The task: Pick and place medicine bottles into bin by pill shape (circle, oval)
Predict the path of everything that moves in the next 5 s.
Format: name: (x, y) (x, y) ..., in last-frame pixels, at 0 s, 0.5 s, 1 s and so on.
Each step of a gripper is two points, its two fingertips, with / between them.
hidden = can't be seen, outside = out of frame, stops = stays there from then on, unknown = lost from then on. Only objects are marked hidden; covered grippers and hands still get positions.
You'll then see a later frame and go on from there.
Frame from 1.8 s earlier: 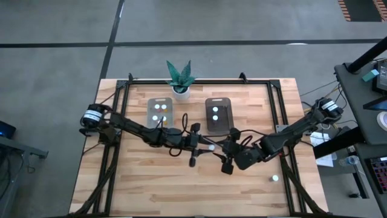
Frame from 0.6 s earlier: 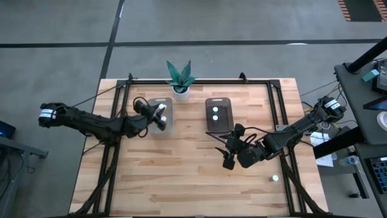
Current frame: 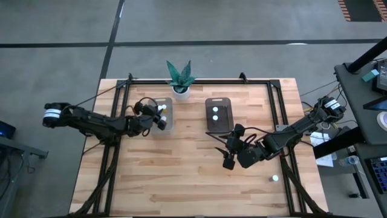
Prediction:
robot's left gripper: (159, 106)/(162, 108) (159, 107)/(163, 110) (159, 105)/(164, 108) (166, 110)/(169, 115) (166, 110)/(168, 115) (178, 115)/(180, 121) stops
robot's right gripper: (215, 147)/(218, 138) (215, 147)/(218, 138) (215, 148)/(218, 139) (221, 163)/(224, 155) (240, 180)/(245, 175) (266, 187)/(274, 182) (274, 185)/(282, 180) (273, 183)/(281, 178) (272, 184)/(278, 180) (273, 183)/(277, 181) (249, 175)/(252, 173)

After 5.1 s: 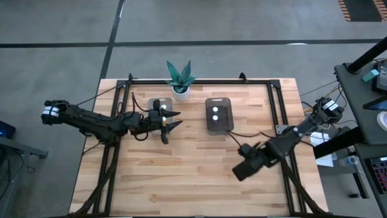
robot's left gripper: (181, 113)/(183, 120) (180, 113)/(182, 120) (180, 114)/(182, 120) (180, 113)/(182, 120) (180, 114)/(182, 120) (180, 114)/(182, 120) (180, 114)/(182, 120) (180, 114)/(182, 120) (180, 114)/(182, 120) (168, 115)/(169, 122) (156, 118)/(157, 122)
robot's right gripper: (243, 172)/(246, 170) (221, 146)/(223, 143) (220, 118)/(222, 115) (222, 110)/(224, 107) (224, 114)/(226, 111) (224, 116)/(226, 113) (223, 117)/(225, 113) (223, 117)/(226, 111) (219, 121)/(221, 115) (211, 130)/(212, 125) (222, 126)/(223, 122)

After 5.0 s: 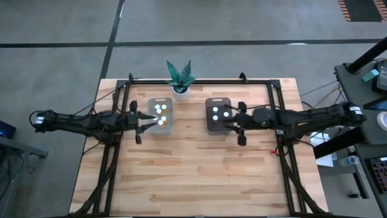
robot's left gripper: (156, 118)/(157, 122) (150, 122)/(150, 124) (151, 125)/(151, 127) (153, 135)/(153, 137) stops
robot's right gripper: (222, 126)/(223, 122) (232, 124)/(232, 122) (237, 125)/(237, 124) stops

